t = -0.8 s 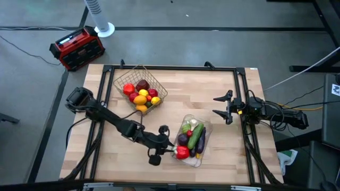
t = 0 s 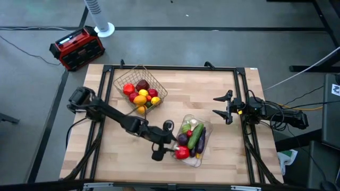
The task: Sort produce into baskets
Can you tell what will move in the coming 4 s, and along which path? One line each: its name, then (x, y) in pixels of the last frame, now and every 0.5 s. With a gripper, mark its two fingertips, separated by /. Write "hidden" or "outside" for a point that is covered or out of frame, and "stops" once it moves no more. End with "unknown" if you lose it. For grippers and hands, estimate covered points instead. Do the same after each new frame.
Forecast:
robot's left gripper: (178, 143)/(176, 152) (159, 120)/(158, 125) (137, 101)/(137, 101) (132, 104)/(132, 104) (134, 107)/(134, 107) stops

